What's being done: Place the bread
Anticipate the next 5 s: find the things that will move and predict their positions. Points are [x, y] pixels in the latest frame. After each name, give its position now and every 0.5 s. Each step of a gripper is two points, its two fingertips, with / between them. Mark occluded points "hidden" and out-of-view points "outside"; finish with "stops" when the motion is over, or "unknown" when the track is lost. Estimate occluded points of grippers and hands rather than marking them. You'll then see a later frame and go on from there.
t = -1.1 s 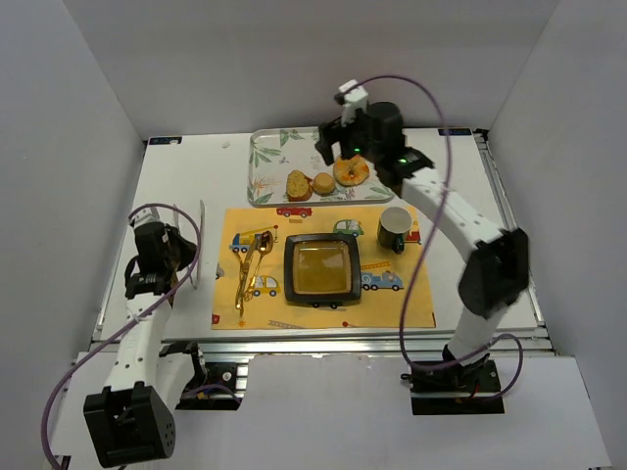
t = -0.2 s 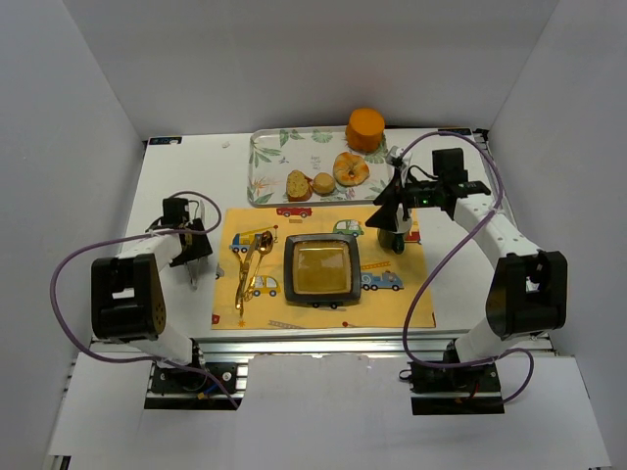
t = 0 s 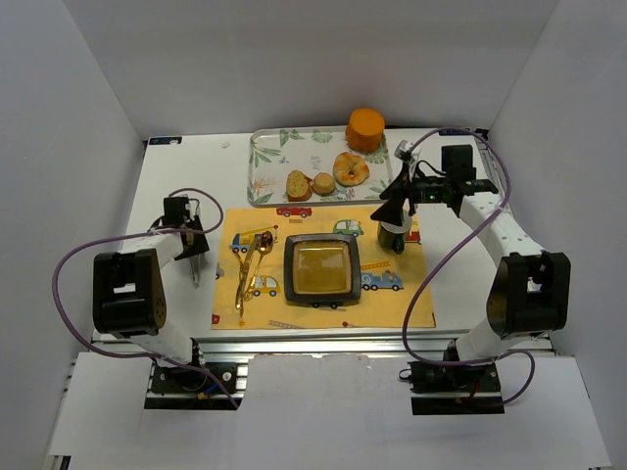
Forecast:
small round bread roll: [323, 183] [323, 183] [323, 183] [323, 183] [323, 183] [324, 183] [325, 183] [325, 182] [324, 180] [323, 197] [324, 232]
metal tongs: [194, 242] [217, 221] [263, 188] [289, 190] [298, 190] [297, 192] [298, 194] [301, 196] [303, 198] [297, 216] [291, 250]
robot's left gripper: [187, 254]/[201, 250] [200, 226]/[204, 224] [267, 201]/[274, 196] [287, 199]/[295, 194] [295, 198]/[304, 193] [291, 203]/[301, 198] [294, 203]/[304, 198] [296, 208]/[306, 203] [301, 206]/[305, 204] [297, 207]/[301, 205] [291, 270]/[295, 268]
robot's right gripper: [370, 216]/[379, 197] [377, 211]/[387, 193] [376, 209]/[386, 191] [380, 210]/[390, 192] stops

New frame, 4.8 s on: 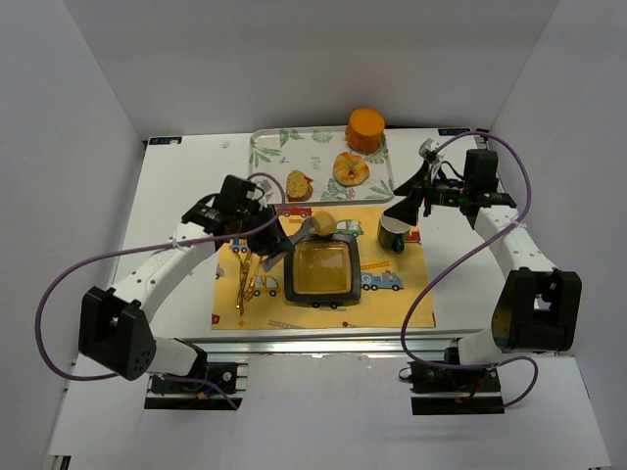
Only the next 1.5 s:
small round bread roll: [323, 222] [327, 255] stops
metal tongs: [290, 243] [292, 267] [289, 262] [207, 227]
robot's left gripper: [289, 251]/[294, 250] [287, 277]/[296, 275] [284, 270]/[294, 266] [209, 237]/[213, 236]
robot's right gripper: [384, 211]/[393, 192] [384, 210]/[393, 192] [384, 211]/[393, 192] [376, 224]/[384, 200]

